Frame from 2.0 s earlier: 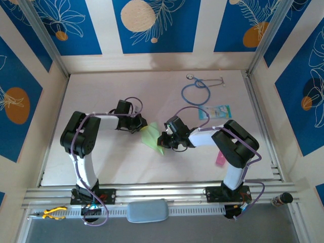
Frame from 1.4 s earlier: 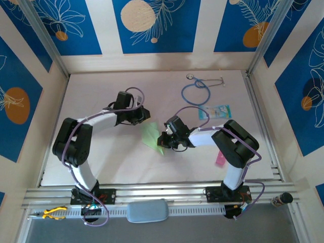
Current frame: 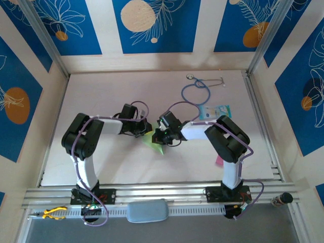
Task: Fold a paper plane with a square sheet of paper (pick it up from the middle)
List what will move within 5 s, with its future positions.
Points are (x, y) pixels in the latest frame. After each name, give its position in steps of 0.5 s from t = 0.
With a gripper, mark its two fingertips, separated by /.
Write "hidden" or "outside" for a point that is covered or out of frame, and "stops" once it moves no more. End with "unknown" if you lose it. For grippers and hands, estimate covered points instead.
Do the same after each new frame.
folded light green paper: (153, 139) (154, 139) (154, 139) (154, 139) (154, 139) (153, 140) (151, 140) (151, 140) (152, 139) (153, 138) (167, 117)
robot's left gripper: (152, 131)/(152, 130) (152, 131)/(153, 131) (152, 131)/(153, 131) (152, 131)/(152, 131) (152, 131)/(152, 131) (149, 132)/(149, 132) (149, 132)/(149, 132) (148, 132)/(149, 132) (148, 132)/(149, 132) (147, 125)/(150, 122) (133, 117)/(139, 115)
robot's right gripper: (153, 142)/(153, 142) (159, 148)/(159, 148) (153, 140)/(153, 140) (162, 153)/(162, 153) (169, 156)/(169, 156) (162, 151)/(167, 153) (161, 153)/(166, 155) (160, 149)/(163, 151) (159, 146)/(161, 148) (163, 146)/(163, 146) (176, 131)/(177, 131)

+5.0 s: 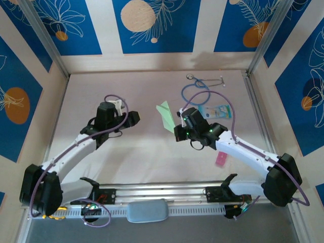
folded light green paper: (167, 117) (176, 116) (171, 124) (163, 133) (159, 138) (159, 138) (159, 138) (159, 138) (157, 139) (154, 142) (154, 142)
robot's left gripper: (132, 117)/(139, 115) (122, 121)/(131, 119) (117, 123)/(126, 120) (114, 125)/(123, 121) (119, 126)/(126, 124) (128, 130)/(131, 128) (127, 127)/(130, 125) (128, 131)/(130, 129) (128, 132)/(130, 130) (127, 135)/(130, 134) (127, 139)/(130, 137)
robot's right gripper: (177, 131)/(177, 131) (186, 129)/(186, 129) (188, 130)/(188, 130) (167, 148)/(168, 146) (163, 142)/(166, 141) (165, 143)/(166, 143) (164, 140)/(165, 140) (161, 142)/(162, 143) (158, 146)/(159, 147) (154, 149)/(155, 150) (153, 148)/(154, 148)

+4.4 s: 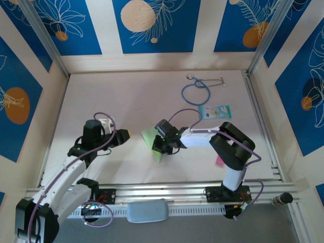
robot's left gripper: (127, 135)/(130, 134) (127, 138)/(130, 137) (128, 140)/(131, 138) (131, 134)/(133, 132) (133, 132)/(136, 130) (141, 133)/(143, 132) (149, 135)/(150, 134) (148, 138)/(149, 138) stops
robot's right gripper: (155, 149)/(156, 150) (153, 148)/(154, 148) (152, 148)/(152, 148) (156, 139)/(157, 139) (156, 145)/(156, 145) (154, 146)/(154, 146) (161, 141)/(163, 142) (161, 142)/(165, 145) (161, 142)/(165, 145) (161, 138)/(165, 141) (158, 138)/(162, 141)

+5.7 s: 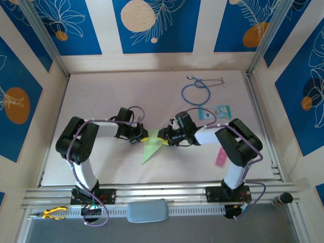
folded light green paper: (153, 144) (153, 143) (154, 141) (156, 140) (157, 140) (158, 141) (158, 141) (158, 140) (158, 140) (160, 141) (163, 142)
robot's left gripper: (149, 138)/(149, 138) (150, 138)/(150, 138) (146, 130)/(150, 128) (148, 146)/(154, 150) (150, 147)/(156, 153) (148, 146)/(152, 150) (149, 147)/(152, 150) (149, 146)/(152, 150) (150, 146)/(152, 149) (152, 150)/(152, 150) (159, 153)/(159, 153)
robot's right gripper: (157, 137)/(161, 140) (159, 136)/(161, 138) (162, 135)/(162, 135) (165, 136)/(165, 136) (165, 136)/(165, 136) (165, 136)/(165, 136) (165, 135)/(165, 135) (165, 135)/(165, 135) (165, 136)/(165, 136) (166, 133)/(169, 137) (175, 136)/(180, 140)

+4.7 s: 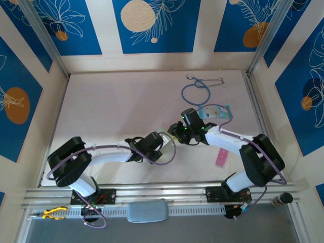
folded light green paper: (161, 141) (164, 143) (166, 142) (166, 141) (165, 139) (163, 138) (162, 138) (161, 138) (160, 137) (157, 136) (156, 136)
robot's left gripper: (156, 151)/(156, 152) (160, 153)/(160, 153) (164, 150)/(164, 151) (162, 151)/(162, 151) (163, 147)/(163, 147) (162, 146)/(162, 146) (162, 144)/(162, 144) (159, 145)/(159, 145) (158, 145)/(158, 145) (156, 143)/(157, 143) (152, 146)/(153, 147)
robot's right gripper: (170, 132)/(174, 136) (177, 139)/(182, 143) (176, 142)/(180, 145) (174, 144)/(178, 147) (172, 143)/(175, 146) (170, 140)/(171, 141) (169, 139)/(169, 140) (166, 140)/(167, 140) (164, 136)/(167, 138) (167, 132)/(172, 137) (165, 129)/(170, 135)

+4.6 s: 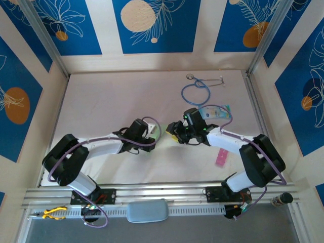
folded light green paper: (156, 136) (156, 136) (156, 136) (156, 136) (156, 136) (159, 137) (161, 139) (163, 139) stops
robot's left gripper: (154, 145)/(155, 145) (152, 146)/(153, 147) (152, 145)/(153, 146) (150, 144)/(154, 148) (149, 143)/(151, 145) (151, 146)/(151, 146) (157, 150)/(157, 150) (161, 148)/(161, 148) (162, 149)/(162, 149) (162, 148)/(162, 148) (162, 146)/(162, 146)
robot's right gripper: (167, 131)/(172, 136) (164, 128)/(168, 134) (162, 134)/(164, 135) (162, 133)/(162, 133) (162, 133)/(162, 133) (161, 131)/(165, 135) (174, 133)/(179, 138) (170, 136)/(174, 139) (167, 137)/(168, 138) stops

